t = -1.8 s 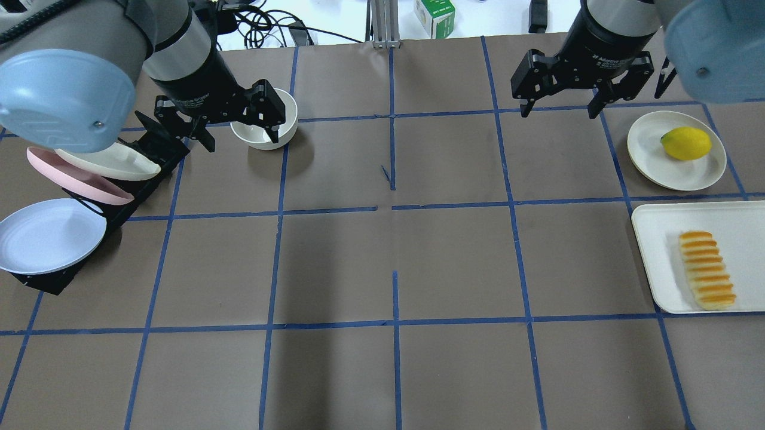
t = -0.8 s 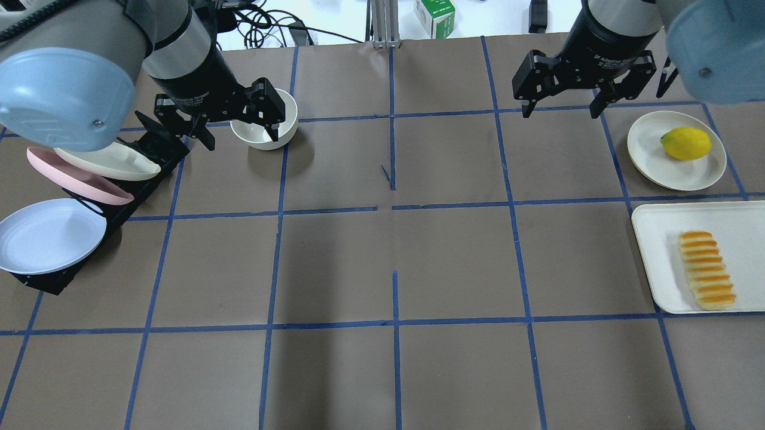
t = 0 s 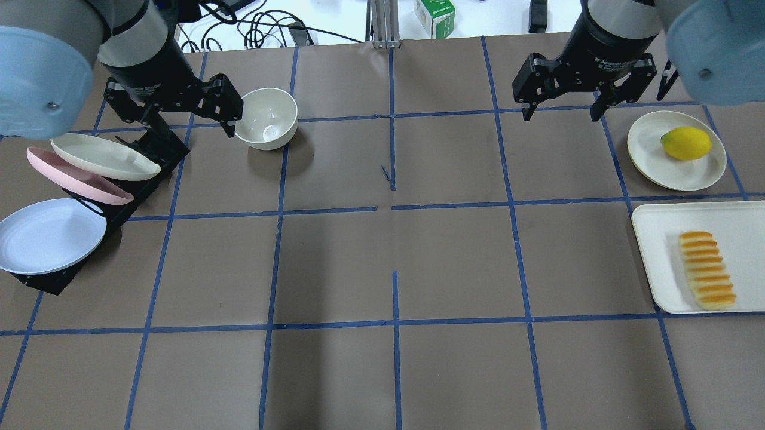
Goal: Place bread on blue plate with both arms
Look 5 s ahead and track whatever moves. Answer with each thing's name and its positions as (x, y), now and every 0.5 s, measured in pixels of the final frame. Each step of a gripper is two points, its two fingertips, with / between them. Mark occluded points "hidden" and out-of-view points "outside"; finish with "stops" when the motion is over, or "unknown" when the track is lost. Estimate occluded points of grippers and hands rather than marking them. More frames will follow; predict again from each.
blue plate: (50, 235) (50, 235) (50, 235) (50, 235) (50, 235) (50, 235) (32, 233) (14, 230) (0, 225) (56, 184) (222, 152)
robot's left gripper: (171, 134)/(232, 131) (74, 137)/(137, 123) outside/(6, 157) outside outside/(7, 237) outside/(1, 257) outside outside outside outside (166, 173)/(166, 173)

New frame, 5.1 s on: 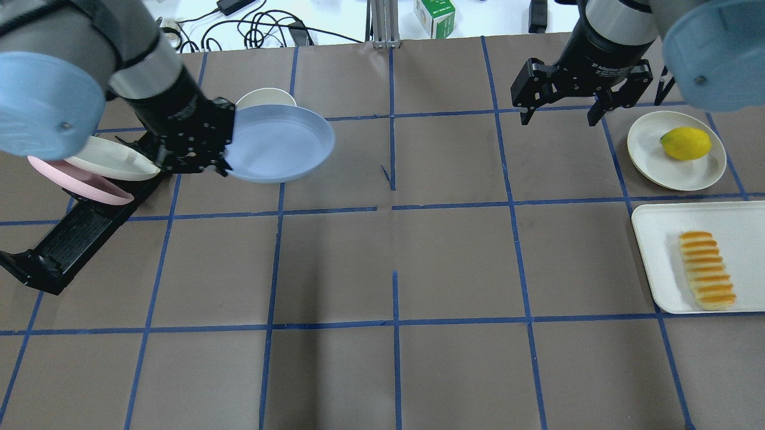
blue plate: (276, 143) (379, 181) (398, 199) (396, 210) stops
ridged golden bread: (706, 270) (706, 270) (706, 270) (706, 270) (706, 270) (706, 270) (711, 270) (707, 270) (699, 256) (689, 239) (650, 218)
robot's left gripper: (221, 171)/(221, 171) (340, 202)/(340, 202) (363, 224)/(363, 224) (356, 230)/(368, 220) (306, 212)/(348, 189) (225, 181)/(286, 168) (184, 155)/(248, 144) (179, 158)/(243, 146) (176, 151)/(240, 139) stops
robot's right gripper: (526, 119)/(587, 121) (533, 123)/(595, 124) (553, 126)/(616, 124) (606, 153)/(665, 153) (653, 191)/(708, 196) (670, 239)/(719, 244) (673, 252)/(720, 254) (683, 259)/(732, 259) (688, 262)/(724, 262) (714, 242)/(722, 242) (647, 205)/(654, 204)

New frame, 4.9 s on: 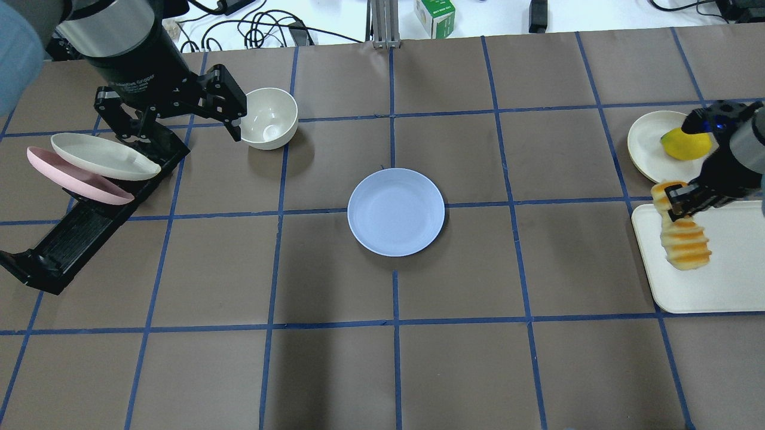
ridged golden bread: (681, 226) (560, 197) (474, 198) (392, 204) (386, 212) (393, 222) (387, 214) stops
robot's right gripper: (672, 215)/(679, 214) (556, 184)/(562, 183) (454, 180)/(460, 180) (387, 182)/(392, 182) (384, 193)/(388, 192) (385, 202)/(397, 201) (384, 173)/(426, 169) (451, 146)/(501, 142) (495, 124)/(552, 120) (507, 131)/(566, 127) (509, 127)/(569, 121)

